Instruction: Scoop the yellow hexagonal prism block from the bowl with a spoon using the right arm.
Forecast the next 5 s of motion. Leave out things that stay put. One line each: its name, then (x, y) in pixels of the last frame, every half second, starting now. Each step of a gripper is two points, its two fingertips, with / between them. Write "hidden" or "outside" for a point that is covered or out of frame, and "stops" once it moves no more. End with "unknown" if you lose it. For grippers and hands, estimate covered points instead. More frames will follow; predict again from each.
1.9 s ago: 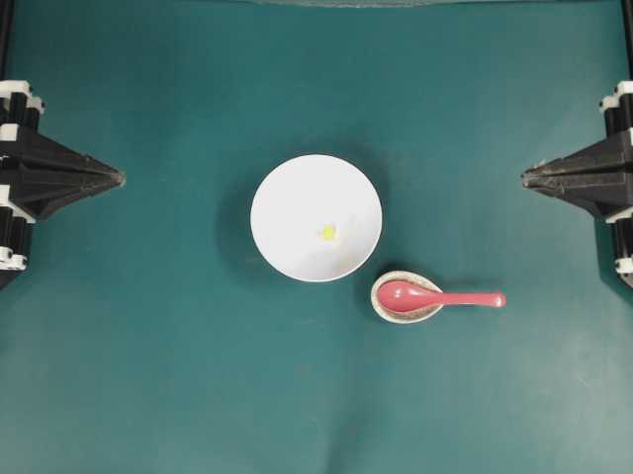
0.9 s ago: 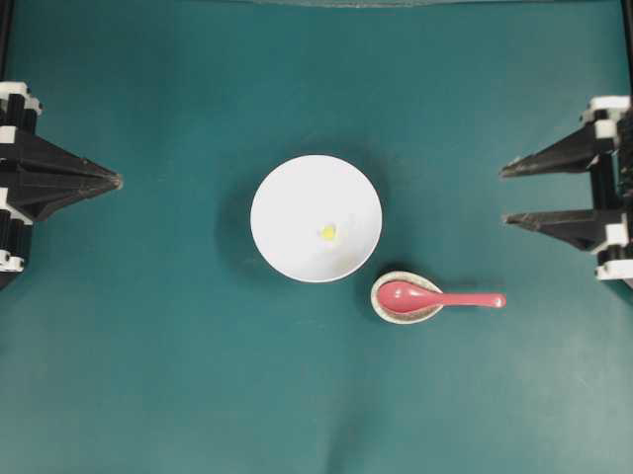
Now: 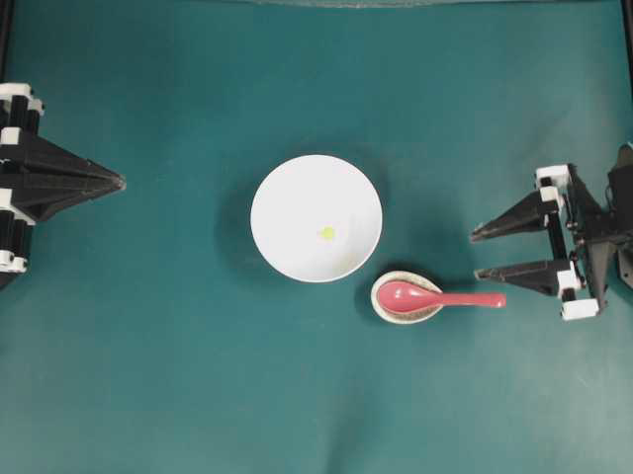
red ceramic spoon: (435, 297) (435, 297) (435, 297) (435, 297) (435, 297) (435, 297) (435, 297) (436, 295) (429, 283) (411, 259) (392, 234)
robot's right gripper: (489, 286)/(478, 225) (483, 304)/(474, 246) (472, 320)/(465, 262) (461, 323)/(456, 267) (461, 322)/(457, 267) (461, 324)/(457, 270) (460, 314)/(458, 277) (465, 313)/(462, 279) (464, 304)/(461, 269) (446, 273)/(446, 237) (422, 236)/(424, 202)

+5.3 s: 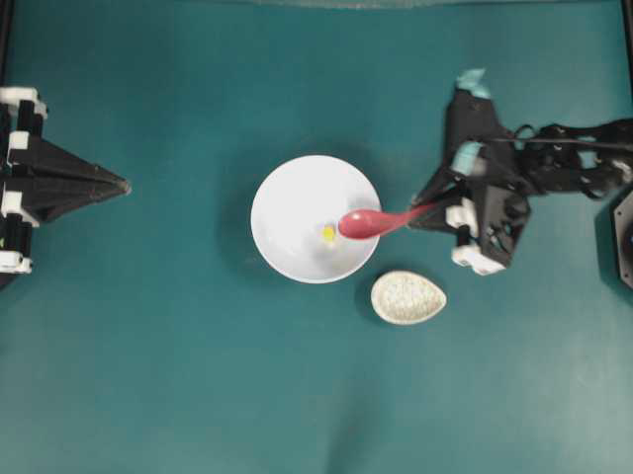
red ceramic spoon: (382, 220) (362, 217) (353, 220) (340, 217) (333, 213) (347, 217) (363, 218) (363, 223) (353, 224) (333, 217) (316, 212)
yellow hexagonal block: (328, 233) hidden hidden hidden (318, 230) hidden (318, 229) (318, 229) (311, 226) (295, 218) (280, 213)
robot's right gripper: (412, 230)/(414, 197) (382, 230)/(383, 199) (384, 236)/(384, 204) (378, 236)/(379, 205) (350, 221)/(351, 189) (389, 231)/(390, 199) (399, 229)/(403, 197) (390, 233)/(395, 202) (372, 233)/(377, 203) (348, 228)/(352, 198) (333, 224)/(337, 193)

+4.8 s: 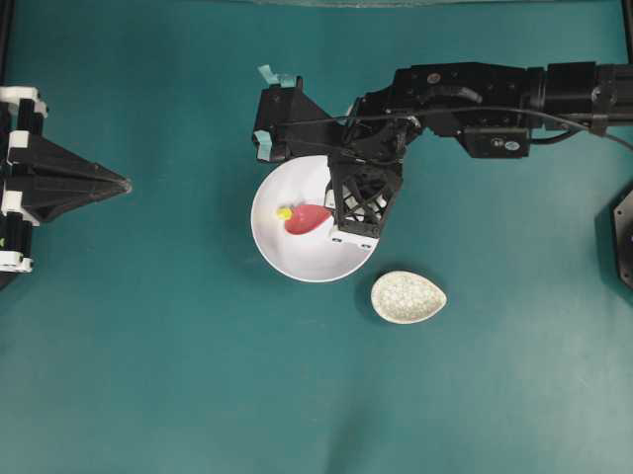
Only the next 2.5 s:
red ceramic spoon: (320, 213) (308, 209) (307, 207) (302, 182) (312, 163) (340, 153)
yellow hexagonal block: (284, 213) (274, 212) (271, 212) (265, 187) (271, 167) (294, 155)
robot's right gripper: (339, 225)/(343, 195) (326, 221)/(330, 190) (327, 217)/(331, 185) (327, 196)/(330, 160) (349, 178)/(351, 136) (380, 172)/(381, 128)

